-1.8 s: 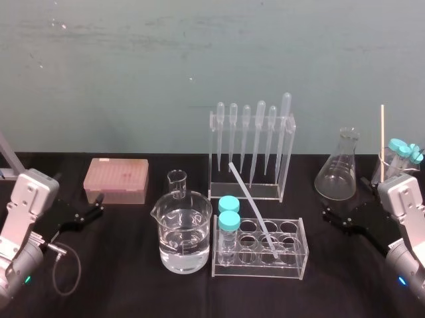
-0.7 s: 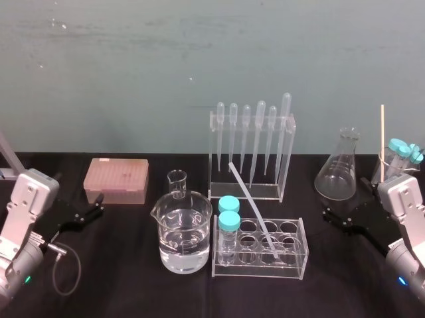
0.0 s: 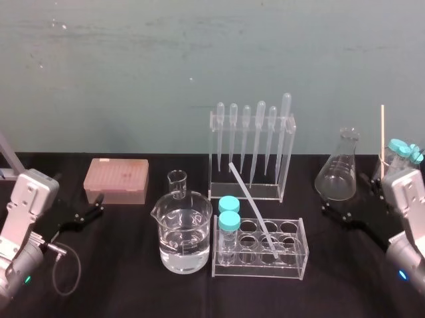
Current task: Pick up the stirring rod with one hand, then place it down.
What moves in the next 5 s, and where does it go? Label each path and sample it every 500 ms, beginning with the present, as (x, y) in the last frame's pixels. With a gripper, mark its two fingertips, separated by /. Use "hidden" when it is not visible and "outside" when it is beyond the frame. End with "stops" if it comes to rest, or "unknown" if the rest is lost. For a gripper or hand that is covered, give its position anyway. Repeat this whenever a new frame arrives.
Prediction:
translucent white stirring rod: (254, 210) (254, 210) (254, 210) (254, 210) (254, 210) (254, 210) (255, 210) (259, 204) (268, 182) (289, 142) (303, 119)
robot's right gripper: (321, 193)/(357, 175) (274, 165)/(306, 151) (236, 178)/(265, 159) (221, 182)/(248, 164) (217, 181)/(243, 163) (219, 179)/(241, 165) (227, 175)/(236, 169) (232, 173)/(234, 171) (249, 144)/(252, 143) (283, 92)/(286, 91) (299, 73)/(302, 71)

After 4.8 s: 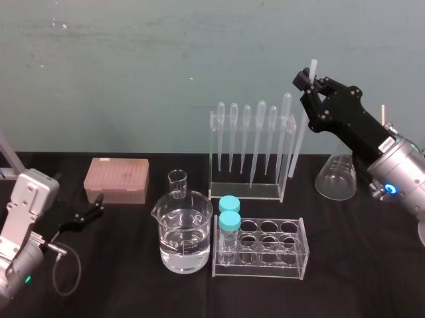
translucent white stirring rod: (303, 119) (303, 120) (302, 121) (301, 123) (300, 125) (301, 126) (295, 138) (282, 163) (273, 180) (269, 193) (268, 204)
robot's right gripper: (298, 73)/(301, 71) (299, 74)/(302, 73) (296, 76)/(299, 75) (294, 78)/(297, 76) (293, 80)/(296, 79) (294, 81)/(297, 79) (290, 89)/(293, 87) (269, 127)/(271, 125) (259, 140)/(262, 138) (254, 160)/(257, 158) (252, 170)/(255, 168)

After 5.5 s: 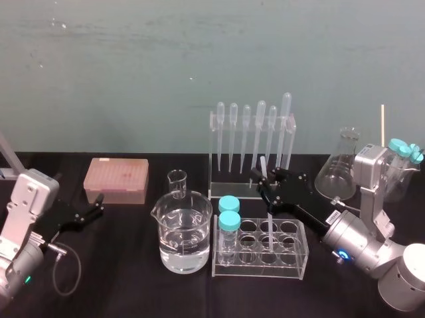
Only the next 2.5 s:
translucent white stirring rod: (268, 205) (260, 207) stops
robot's right gripper: (251, 169)/(256, 165) (243, 172)/(260, 159) (314, 170)/(351, 160) (323, 187)/(360, 178) stops

